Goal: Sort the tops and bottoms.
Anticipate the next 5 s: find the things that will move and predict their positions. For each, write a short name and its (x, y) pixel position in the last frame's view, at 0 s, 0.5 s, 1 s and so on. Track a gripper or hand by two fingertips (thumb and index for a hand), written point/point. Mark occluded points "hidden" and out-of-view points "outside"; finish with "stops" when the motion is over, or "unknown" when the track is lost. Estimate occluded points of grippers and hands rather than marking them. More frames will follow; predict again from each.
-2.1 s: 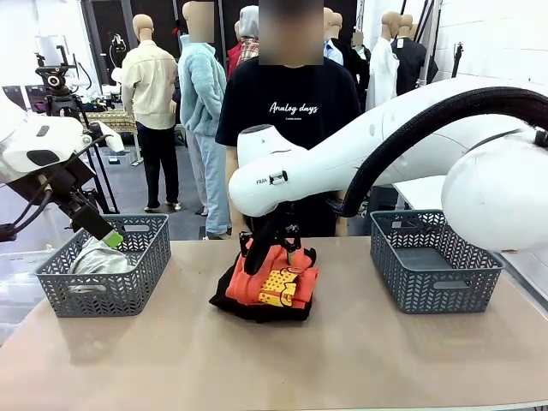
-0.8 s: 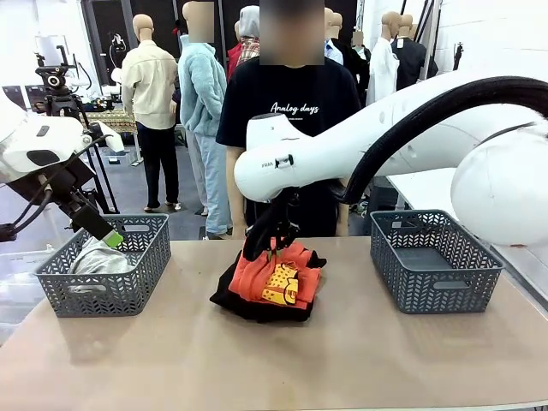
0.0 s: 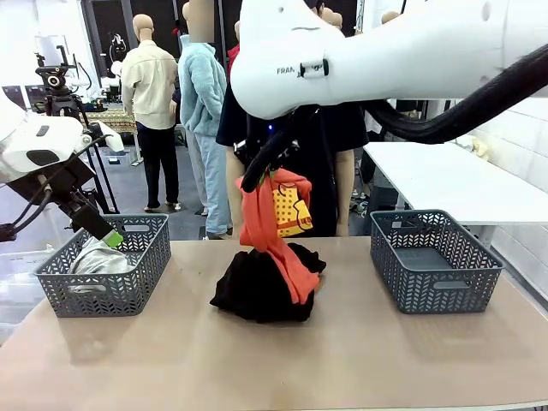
orange top with yellow print: (275, 226) (272, 226) (271, 225) (271, 225) (271, 225) (271, 225) (271, 225) (271, 225) (271, 225) (263, 218) (250, 206)
hand on the left: (250, 246)/(243, 256) (250, 246)/(243, 256) (250, 246)/(243, 256) (249, 245)/(242, 255) (233, 239)/(225, 249) (208, 223)/(203, 229) (125, 169)/(110, 181) (114, 188)/(98, 205) (121, 187)/(107, 204) (127, 182)/(114, 199) (129, 176)/(118, 192)
hand on the right: (337, 242)/(342, 253) (337, 242)/(342, 253) (337, 242)/(342, 253) (337, 242)/(342, 253) (337, 242)/(342, 253) (335, 242)/(340, 253) (330, 242)/(336, 253) (329, 242)/(334, 253) stops
robot's left gripper: (116, 242)/(96, 220) (116, 242)/(96, 220) (116, 242)/(96, 220) (116, 242)/(96, 220) (116, 242)/(96, 220) (116, 242)/(96, 220) (116, 242)/(96, 220) (116, 242)/(96, 220) (116, 242)/(96, 220) (115, 242)/(95, 219) (70, 228)/(48, 205)
robot's right gripper: (268, 182)/(263, 182) (267, 180)/(262, 180) (266, 179)/(261, 179) (266, 179)/(261, 180) (266, 179)/(261, 180) (266, 179)/(261, 180) (266, 179)/(261, 180) (267, 179)/(261, 180) (267, 179)/(261, 180) (266, 179)/(261, 180) (242, 159)/(236, 159)

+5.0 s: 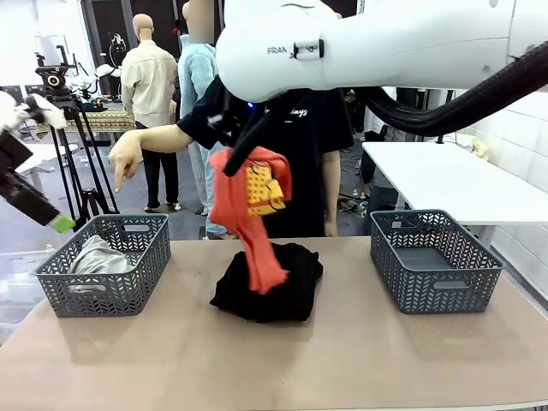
orange top with yellow print: (250, 206) (174, 182) (164, 183) (153, 176) (110, 169) (97, 202) (91, 245) (97, 253) (102, 255) stops
hand on the left: (129, 176)/(118, 192) (123, 170)/(112, 185) (119, 170)/(108, 185) (114, 165)/(103, 177) (175, 204)/(168, 210) (205, 225)/(199, 232) (228, 242)/(221, 252) stops
robot's left gripper: (70, 228)/(48, 205) (38, 220)/(12, 198) stops
robot's right gripper: (242, 159)/(236, 159) (172, 138)/(166, 137) (160, 139)/(155, 138) (150, 128)/(145, 127) (115, 102)/(109, 100) (110, 172)/(105, 171) (87, 218)/(82, 216) (106, 238)/(101, 237) (116, 241)/(111, 241) (122, 235)/(105, 234) (130, 212)/(94, 209)

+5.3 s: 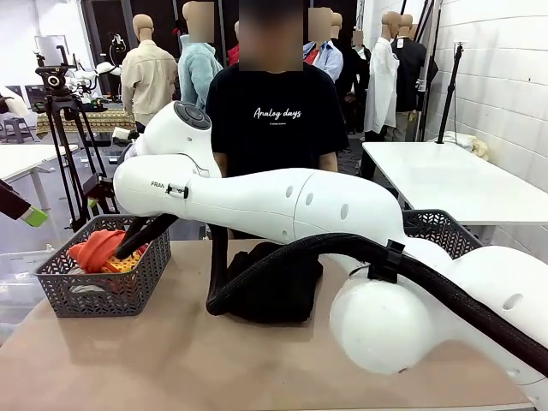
hand on the left: (228, 243)/(221, 253) (228, 243)/(221, 253) (228, 243)/(221, 253) (228, 243)/(221, 253) (229, 243)/(222, 253) (232, 243)/(225, 253) (235, 243)/(228, 253) (238, 242)/(231, 253) (247, 241)/(240, 253) (254, 241)/(247, 252) (256, 241)/(248, 252)
hand on the right: (320, 242)/(325, 253) (320, 242)/(325, 253) (319, 242)/(324, 253) (318, 242)/(323, 253) (318, 242)/(323, 253) (319, 242)/(325, 253) (322, 242)/(327, 253) (324, 242)/(329, 253) (334, 241)/(339, 252) (339, 241)/(344, 251) (341, 241)/(346, 251)
robot's right gripper: (131, 205)/(92, 201) (132, 209)/(93, 205) (132, 209)/(93, 205) (132, 209)/(93, 205) (152, 176)/(114, 174) (213, 135)/(177, 139) (219, 124)/(185, 133) (234, 139)/(202, 148) (285, 123)/(254, 128) (324, 123)/(291, 125) (314, 114)/(281, 116)

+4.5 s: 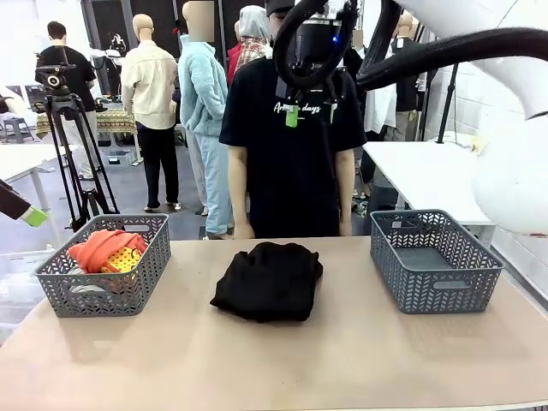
robot's left gripper: (41, 221)/(16, 199) (41, 221)/(16, 199) (41, 221)/(16, 199) (41, 221)/(16, 198) (41, 221)/(16, 199) (41, 221)/(16, 199) (41, 221)/(16, 199) (43, 220)/(18, 198) (147, 227)/(126, 202) (155, 232)/(138, 206) (187, 225)/(167, 201)
robot's right gripper: (324, 123)/(291, 125) (314, 114)/(281, 116) (353, 158)/(323, 159) (419, 135)/(386, 126) (426, 202)/(403, 200) (423, 199)/(400, 198) (440, 193)/(419, 189) (442, 192)/(423, 187) (446, 190)/(427, 185) stops

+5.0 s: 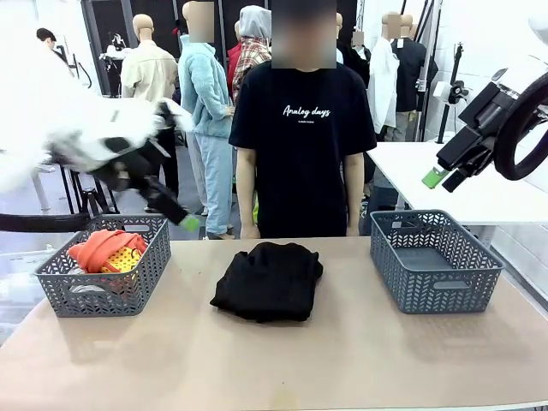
robot's left gripper: (187, 225)/(167, 201) (243, 234)/(219, 213) (257, 241)/(231, 222) (255, 241)/(229, 221) (275, 231)/(249, 217) (278, 250)/(249, 241) (287, 253)/(256, 244) (288, 253)/(257, 244) (295, 263)/(263, 258) (292, 270)/(260, 265) (287, 275)/(258, 270)

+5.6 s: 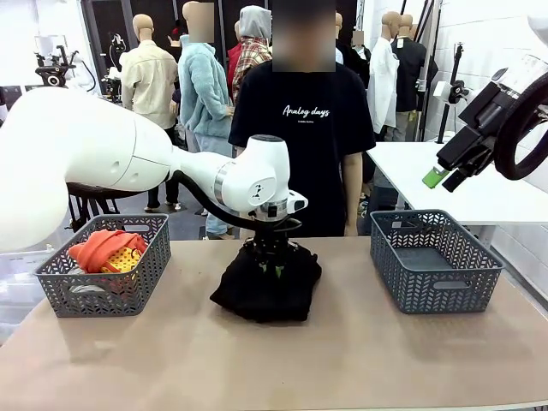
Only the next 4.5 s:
black garment: (267, 279) (267, 278) (268, 275) (271, 257) (275, 228) (273, 210) (271, 195) stops
hand on the left: (259, 242)/(252, 253) (259, 242)/(251, 253) (259, 242)/(251, 253) (260, 242)/(252, 253) (261, 242)/(253, 253) (261, 242)/(253, 253) (261, 242)/(253, 253) (259, 242)/(251, 253) (255, 242)/(247, 253) (247, 242)/(240, 253)
hand on the right: (345, 241)/(350, 252) (344, 241)/(349, 252) (345, 241)/(350, 252) (345, 241)/(350, 252) (346, 241)/(351, 252) (346, 241)/(351, 252) (346, 241)/(351, 252) (345, 241)/(353, 251) (362, 235)/(372, 244) (393, 189)/(400, 193)
robot's left gripper: (279, 276)/(267, 274) (274, 274)/(271, 274) (275, 273)/(272, 273) (284, 232)/(280, 232) (280, 200)/(276, 200) (275, 165)/(271, 165) stops

